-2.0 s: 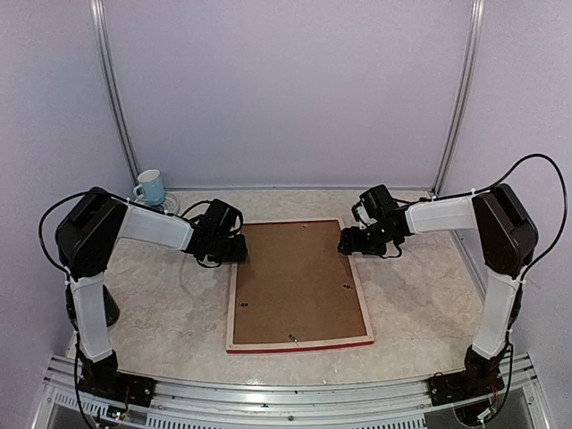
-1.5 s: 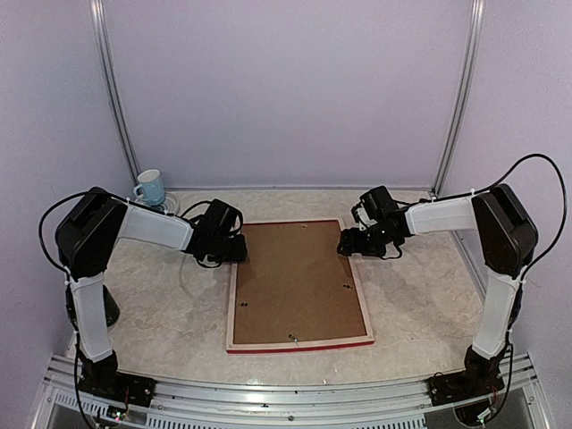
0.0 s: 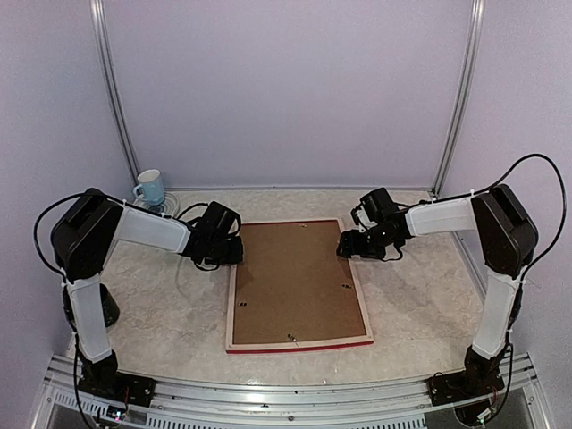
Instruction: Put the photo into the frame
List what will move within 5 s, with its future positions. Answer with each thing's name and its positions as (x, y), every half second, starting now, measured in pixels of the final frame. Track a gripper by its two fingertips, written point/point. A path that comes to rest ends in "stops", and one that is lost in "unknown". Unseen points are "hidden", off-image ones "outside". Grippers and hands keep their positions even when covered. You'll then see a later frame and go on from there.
robot's left gripper: (232, 255)/(238, 255) (232, 255)/(237, 254) (222, 256)/(237, 254) (217, 241)/(244, 239) (217, 258)/(247, 256) (216, 258)/(245, 258) (211, 260)/(239, 257) stops
robot's right gripper: (338, 252)/(361, 254) (338, 252)/(360, 254) (337, 252)/(360, 254) (338, 252)/(360, 253) (340, 244)/(363, 245) (335, 224)/(356, 224) (338, 234)/(355, 234) (337, 240)/(353, 240) stops

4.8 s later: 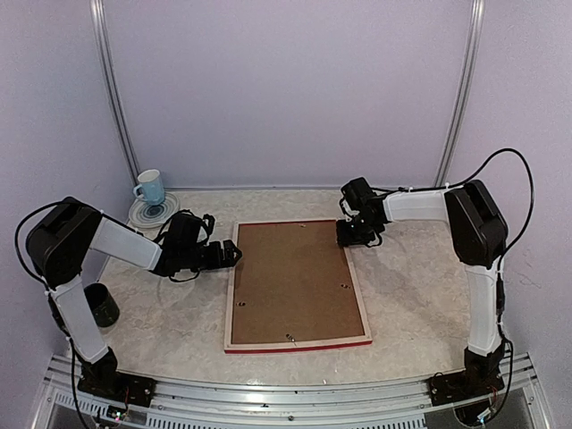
robot's left gripper: (214, 260)/(240, 254) (214, 257)/(240, 251) (215, 254)/(241, 248) (215, 254)/(241, 248) (216, 254)/(241, 248) (216, 253)/(241, 248) (216, 253)/(241, 248) (215, 253)/(242, 248) (213, 253)/(240, 248) (211, 254)/(239, 251) (208, 273)/(239, 271)
robot's right gripper: (340, 242)/(351, 241) (340, 242)/(349, 241) (337, 243)/(347, 240) (339, 243)/(347, 241) (341, 243)/(348, 242) (342, 243)/(347, 243) (341, 243)/(351, 243) (336, 224)/(356, 225) (341, 253)/(361, 251) (341, 253)/(360, 252) (337, 262)/(357, 258)

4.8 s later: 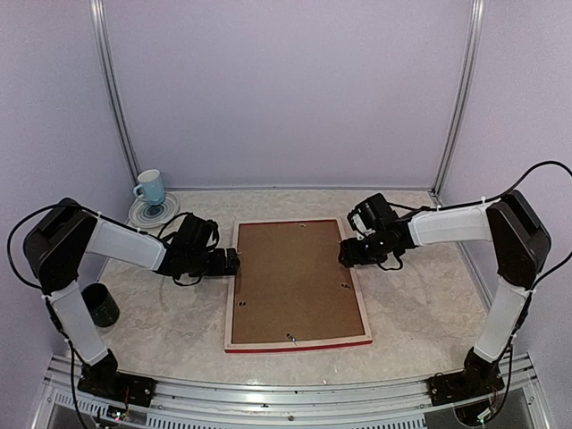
robot's left gripper: (209, 266)/(239, 264) (208, 278)/(239, 277) (208, 278)/(239, 277) (209, 278)/(239, 276) (209, 277)/(240, 276) (210, 277)/(240, 275) (210, 277)/(240, 275) (209, 277)/(240, 275) (209, 277)/(240, 275) (212, 277)/(242, 275) (249, 249)/(279, 250)
robot's right gripper: (339, 260)/(360, 257) (341, 275)/(360, 270) (343, 284)/(360, 278) (343, 286)/(359, 280) (348, 282)/(362, 277) (348, 283)/(360, 278) (347, 281)/(357, 278) (350, 280)/(356, 279) (349, 283)/(358, 279) (350, 287)/(362, 280) (350, 284)/(364, 277)

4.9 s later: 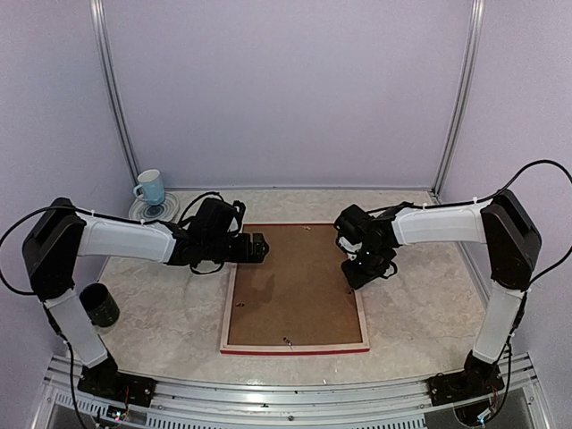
robot's left gripper: (237, 250)/(268, 250) (263, 250)/(292, 251) (281, 232)/(305, 224) (278, 228)/(299, 213) (278, 228)/(296, 207) (276, 227)/(294, 205) (276, 226)/(294, 205) (267, 212)/(287, 193) (249, 223)/(275, 208) (226, 260)/(258, 255) (222, 272)/(247, 269)
robot's right gripper: (350, 285)/(364, 277) (350, 284)/(364, 277) (350, 286)/(365, 279) (350, 286)/(365, 279) (351, 287)/(365, 279) (355, 289)/(369, 281) (350, 281)/(364, 274) (344, 279)/(359, 272) (343, 279)/(359, 274) (345, 282)/(360, 277) (344, 269)/(356, 267)

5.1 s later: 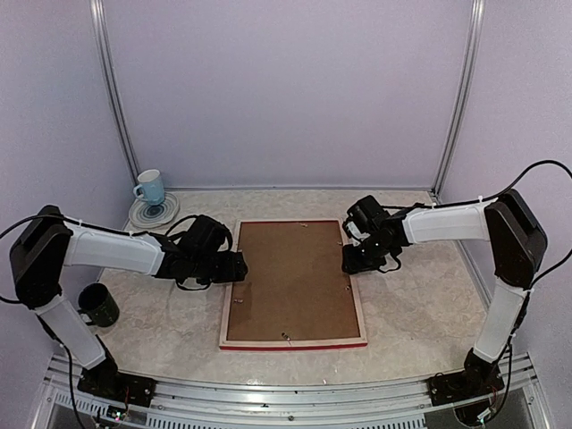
red-edged wooden picture frame: (291, 282) (291, 282) (290, 282) (293, 281) (293, 272) stops
robot's left gripper: (222, 273)/(246, 270) (222, 280)/(242, 277) (227, 279)/(245, 275) (230, 277)/(242, 275) (231, 268)/(237, 267) (231, 264)/(245, 261) (233, 268)/(250, 266) (223, 277)/(242, 276) (221, 280)/(240, 280) (223, 282)/(242, 282) (223, 285)/(242, 286)
robot's right gripper: (344, 269)/(355, 267) (342, 269)/(353, 268) (350, 264)/(362, 264) (345, 270)/(355, 270) (344, 262)/(351, 262) (342, 257)/(351, 257) (341, 258)/(353, 258) (342, 263)/(355, 263) (342, 263)/(356, 263) (343, 262)/(353, 262) (346, 261)/(351, 261)

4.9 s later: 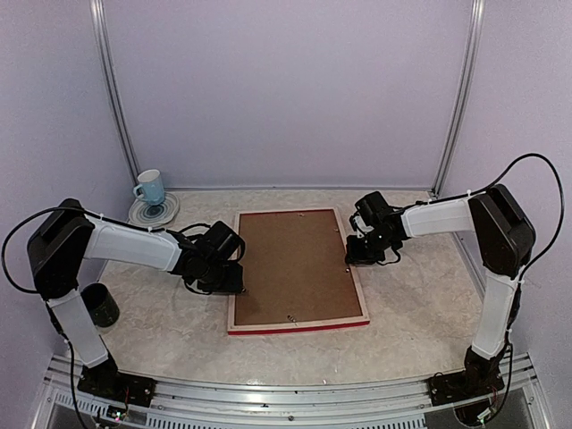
robot's left gripper: (223, 285)/(242, 285) (223, 285)/(242, 286) (227, 283)/(246, 284) (225, 288)/(243, 289) (227, 289)/(242, 290) (229, 289)/(240, 290) (229, 289)/(237, 289) (229, 289)/(237, 289) (221, 287)/(236, 287) (213, 271)/(232, 270) (206, 273)/(239, 271)

